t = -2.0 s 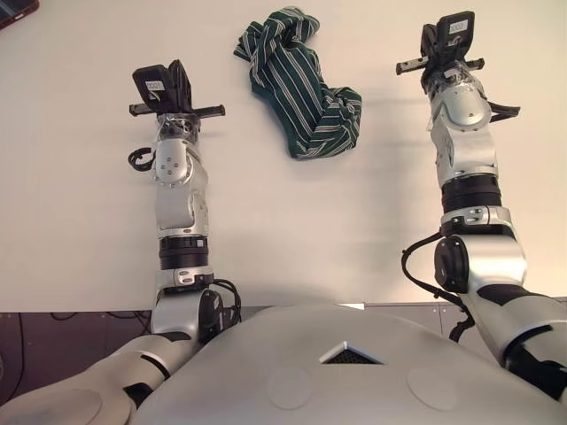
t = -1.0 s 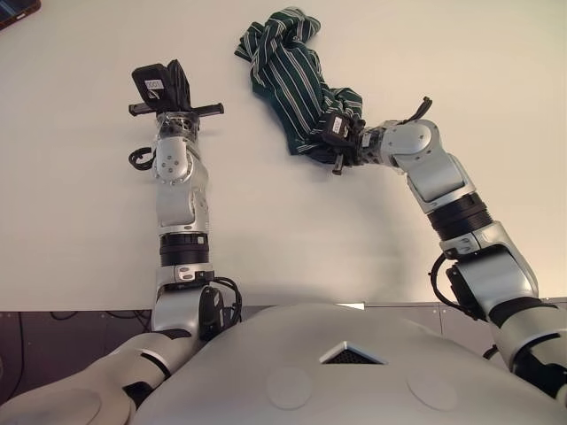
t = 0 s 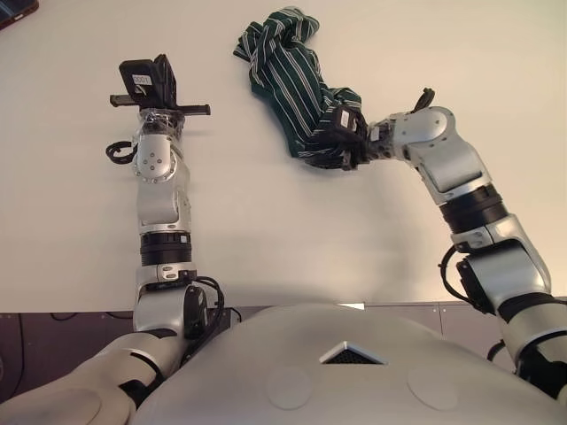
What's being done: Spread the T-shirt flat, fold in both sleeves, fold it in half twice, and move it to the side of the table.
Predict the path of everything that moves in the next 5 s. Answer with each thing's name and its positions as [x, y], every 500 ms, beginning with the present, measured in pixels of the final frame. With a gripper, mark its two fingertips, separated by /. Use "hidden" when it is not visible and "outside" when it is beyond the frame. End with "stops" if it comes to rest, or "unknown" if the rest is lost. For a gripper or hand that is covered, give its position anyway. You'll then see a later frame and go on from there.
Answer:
green striped T-shirt: [299, 89] [299, 89] [335, 159] [324, 163] [312, 148] [300, 107] [288, 66] [287, 50] [289, 40] [291, 31] [294, 80]
left gripper: [160, 55]/[165, 55] [159, 49]/[163, 49] [296, 149]/[298, 153] [279, 174]/[282, 179] [268, 189]/[273, 195] outside outside outside outside outside outside
right gripper: [304, 160]/[306, 144] [303, 159]/[303, 155] [392, 172]/[392, 166] [380, 184]/[378, 179] [372, 191]/[370, 187] outside outside outside outside outside outside

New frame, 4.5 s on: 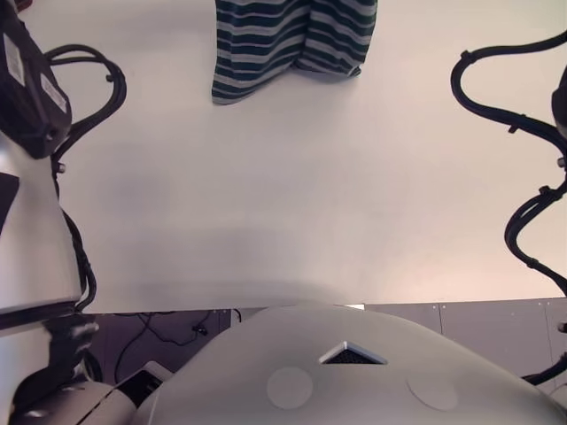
green striped T-shirt: [291, 31] [294, 80] [296, 128] [299, 177] [310, 166] [321, 155] [322, 151] [317, 151] [312, 151] stops
left gripper: outside outside outside [247, 272]/[247, 277] [233, 234]/[234, 239] [219, 197]/[221, 201] [226, 182]/[227, 187] [246, 184]/[247, 188] [266, 185]/[268, 189] [245, 148]/[250, 151] [234, 146]/[238, 150]
right gripper: outside outside outside [368, 251]/[366, 243] [369, 185]/[370, 178] [371, 119]/[373, 113] [383, 100]/[385, 95] [401, 113]/[402, 109] [419, 127]/[419, 123] [416, 200]/[423, 188] [415, 192]/[415, 188]

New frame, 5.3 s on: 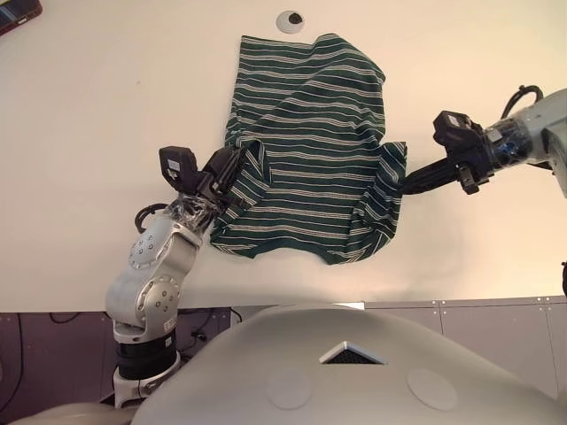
green striped T-shirt: [307, 151] [304, 151] [304, 151] [304, 151] [304, 151] [304, 152] [302, 156] [294, 170] [291, 147] [288, 123] [288, 123]
left gripper: [241, 147]/[245, 151] [252, 146]/[256, 150] [217, 158]/[228, 167] [206, 153]/[217, 163] [212, 155]/[225, 167] [224, 183]/[228, 202] [237, 219]/[232, 241] [251, 266]/[251, 270] [233, 177]/[234, 182] [215, 88]/[217, 93] [211, 57]/[216, 61]
right gripper: [397, 190]/[396, 185] [338, 205]/[336, 200] [386, 159]/[388, 143] [378, 168]/[381, 152] [350, 167]/[356, 151] [358, 202]/[358, 183] [371, 238]/[365, 219] [367, 231]/[366, 227] [350, 154]/[350, 149] [333, 77]/[334, 72] [351, 36]/[351, 31]

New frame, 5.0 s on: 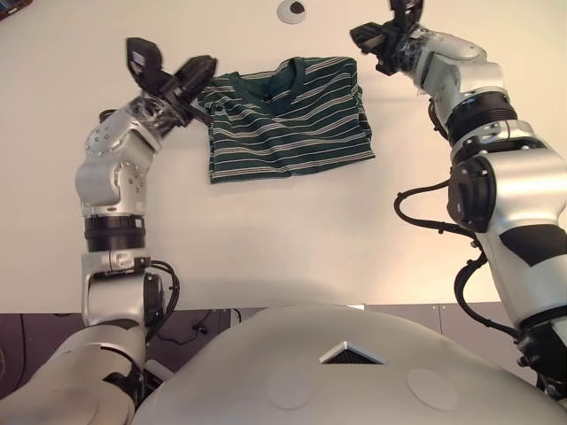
green striped T-shirt: [288, 123] [286, 127] [276, 133] [267, 137] [267, 137] [266, 136] [266, 135] [266, 135] [266, 136] [269, 135] [272, 123]
left gripper: [211, 57]/[216, 61] [248, 170]/[250, 174] [233, 119]/[236, 124] [223, 85]/[225, 90] [230, 118]/[232, 123] [236, 152]/[238, 156] [234, 180]/[236, 188] [208, 188]/[211, 210] [231, 181]/[231, 199] [245, 185]/[245, 190] [226, 135]/[228, 139]
right gripper: [351, 36]/[351, 31] [332, 88]/[333, 83] [330, 96]/[330, 92] [328, 103]/[328, 99] [332, 107]/[332, 104] [335, 112]/[336, 108] [338, 129]/[339, 123] [337, 185]/[335, 168] [317, 184]/[316, 170] [317, 166]/[316, 161] [326, 107]/[325, 102]

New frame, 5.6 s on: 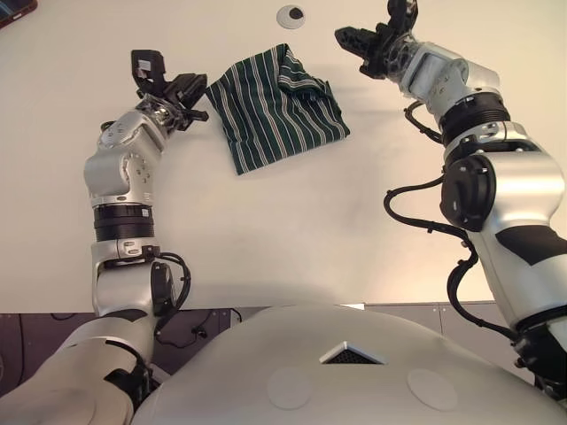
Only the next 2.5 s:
green striped T-shirt: [276, 108] [276, 108] [276, 106] [380, 94] [473, 97] [534, 120]
left gripper: [203, 74]/[206, 79] [279, 147]/[282, 151] [278, 146]/[281, 151] [231, 80]/[235, 83] [198, 54]/[203, 56] [187, 83]/[191, 82]
right gripper: [336, 36]/[336, 31] [280, 104]/[281, 98] [286, 17]/[290, 12] [391, 68]/[394, 63] [452, 71]/[455, 68] [447, 16]/[453, 15]

